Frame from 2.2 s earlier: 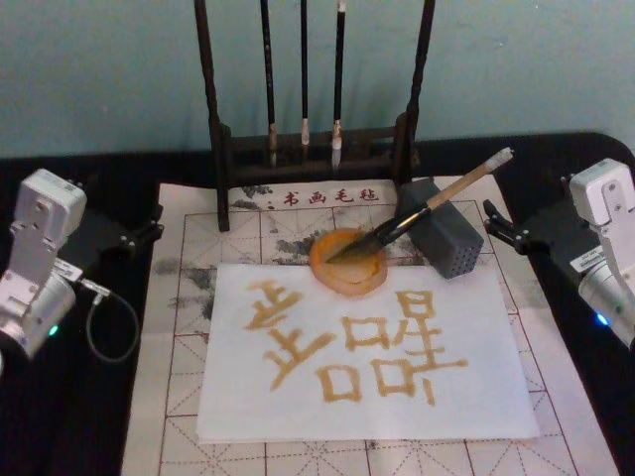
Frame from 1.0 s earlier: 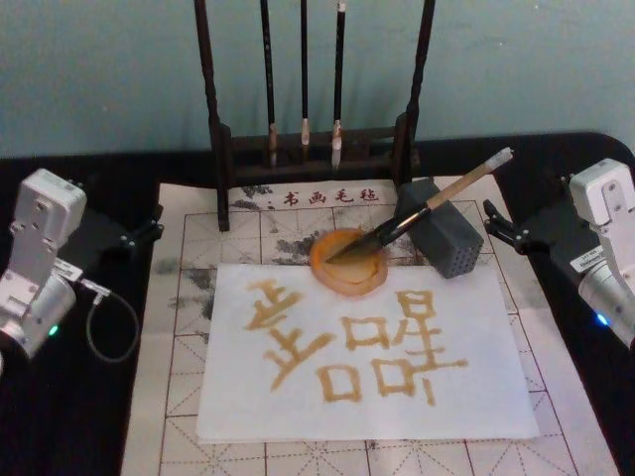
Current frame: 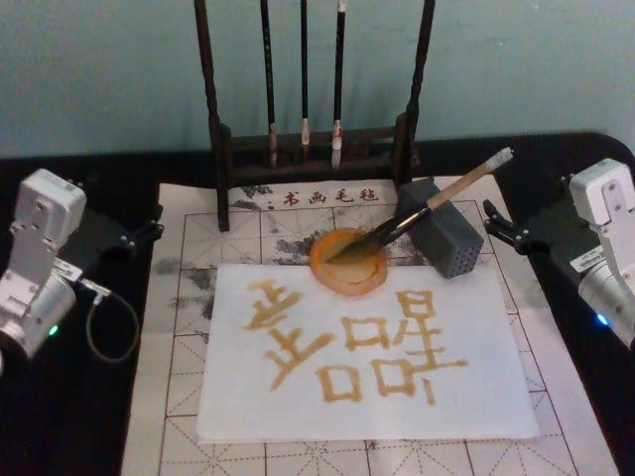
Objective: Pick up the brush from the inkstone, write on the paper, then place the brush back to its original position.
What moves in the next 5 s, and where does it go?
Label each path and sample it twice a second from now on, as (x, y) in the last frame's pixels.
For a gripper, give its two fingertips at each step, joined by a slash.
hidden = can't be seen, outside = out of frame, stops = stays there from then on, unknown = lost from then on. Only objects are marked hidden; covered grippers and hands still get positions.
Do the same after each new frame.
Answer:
robot's right gripper: (489, 202)/(546, 170) (489, 202)/(546, 170) (489, 202)/(546, 170) (489, 202)/(546, 170) (489, 202)/(546, 170) (489, 202)/(546, 170) (489, 202)/(546, 170) (493, 200)/(551, 170) (490, 209)/(542, 193) (474, 193)/(517, 199) (460, 173)/(494, 195)

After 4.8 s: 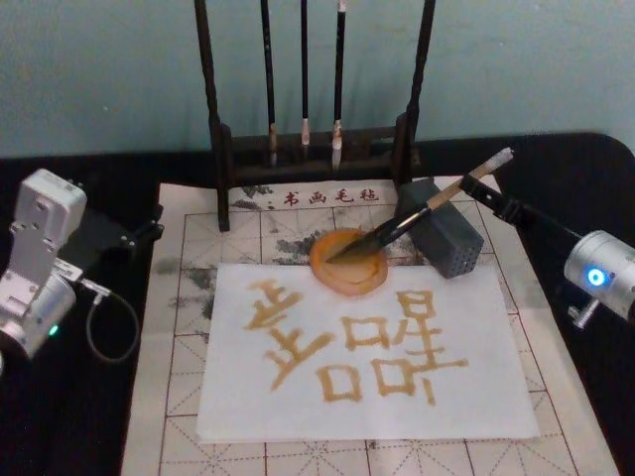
large calligraphy brush with wooden handle: (416, 212) (416, 212) (416, 212) (416, 212) (416, 212) (415, 211) (415, 209) (415, 208) (418, 200) (428, 177) (443, 177)
robot's right gripper: (467, 178)/(504, 196) (452, 170)/(484, 195) (442, 164)/(474, 191) (439, 163)/(469, 192) (439, 163)/(469, 191) (444, 168)/(463, 185) (452, 175)/(458, 181) (452, 175)/(458, 181) (452, 164)/(458, 170) (457, 138)/(465, 142) (466, 133)/(476, 132)

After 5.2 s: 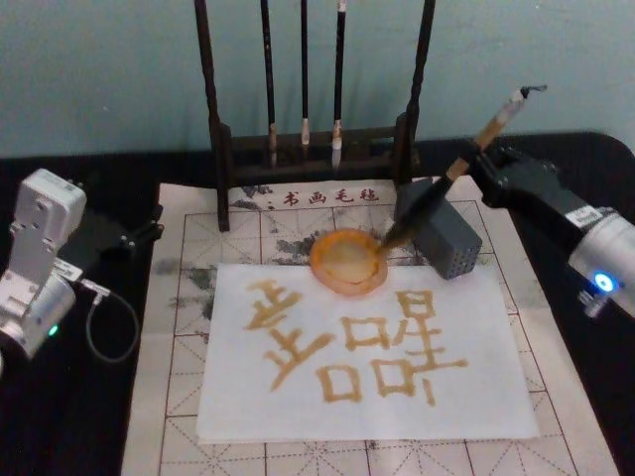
large calligraphy brush with wooden handle: (449, 177) (481, 213) (501, 248) (500, 276) (491, 299) (488, 306) (488, 308) (492, 311) (495, 317) (497, 323) (497, 330)
robot's right gripper: (470, 143)/(480, 141) (501, 183)/(512, 177) (518, 222)/(528, 214) (512, 255)/(521, 245) (499, 277)/(508, 266) (496, 282)/(505, 271) (496, 284)/(505, 273) (501, 287)/(510, 275) (510, 290)/(518, 279) (508, 300)/(517, 288) (506, 309)/(514, 297)

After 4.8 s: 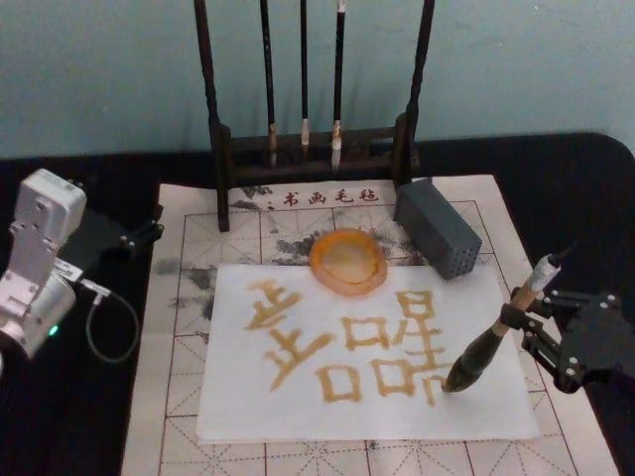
large calligraphy brush with wooden handle: (499, 327) (495, 333) (494, 337) (499, 337) (510, 333) (513, 328) (521, 256) (502, 184) (464, 164) (435, 178) (417, 190)
robot's right gripper: (506, 307)/(514, 294) (503, 313)/(510, 300) (498, 319)/(506, 305) (507, 316)/(515, 303) (517, 312)/(525, 299) (521, 306)/(530, 293) (540, 227)/(550, 217) (529, 142)/(538, 138) (488, 119)/(495, 120) (466, 137)/(472, 142) (450, 156)/(455, 162)

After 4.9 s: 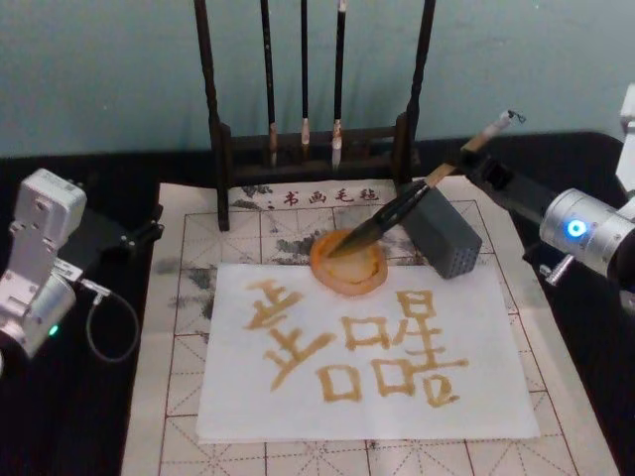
large calligraphy brush with wooden handle: (418, 188) (412, 197) (412, 199) (411, 200) (411, 200) (411, 202) stops
robot's right gripper: (452, 153)/(458, 159) (447, 162)/(452, 168) (449, 164)/(454, 171) (448, 166)/(453, 173) (446, 168)/(452, 174) (445, 166)/(452, 174) (438, 158)/(457, 181) (434, 153)/(462, 187) (454, 170)/(484, 197) (442, 224)/(490, 217) (432, 244)/(486, 220)

